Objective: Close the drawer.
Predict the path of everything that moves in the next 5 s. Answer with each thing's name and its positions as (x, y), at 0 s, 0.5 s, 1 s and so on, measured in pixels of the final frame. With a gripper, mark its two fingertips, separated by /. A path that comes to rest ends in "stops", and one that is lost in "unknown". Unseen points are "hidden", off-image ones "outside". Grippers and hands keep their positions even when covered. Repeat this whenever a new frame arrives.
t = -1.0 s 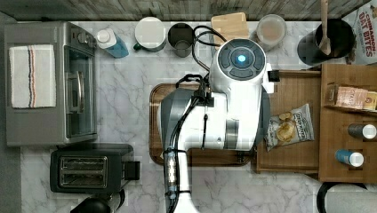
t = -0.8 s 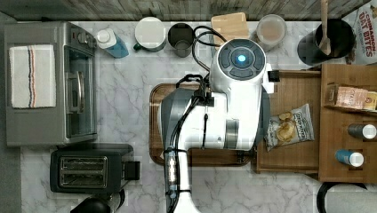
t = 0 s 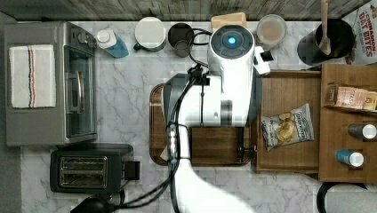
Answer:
wooden drawer with black handle: (286, 121) (286, 121) (286, 121) (286, 121) (286, 121) (286, 121) (286, 121) (287, 121) (301, 121) (322, 121) (345, 122)
gray bag of potato chips: (287, 127) (287, 127) (287, 127) (287, 127) (287, 127) (287, 127) (287, 127) (288, 127) (301, 128) (316, 128) hidden
gripper: (229, 94)/(224, 91) (214, 96)/(210, 95) (206, 131)/(202, 130) (204, 131)/(199, 130) (203, 126)/(199, 126) (206, 129)/(202, 128) (211, 127)/(207, 127) (230, 130)/(225, 130) (249, 127)/(244, 128) (274, 113)/(269, 115) (298, 113)/(293, 114)

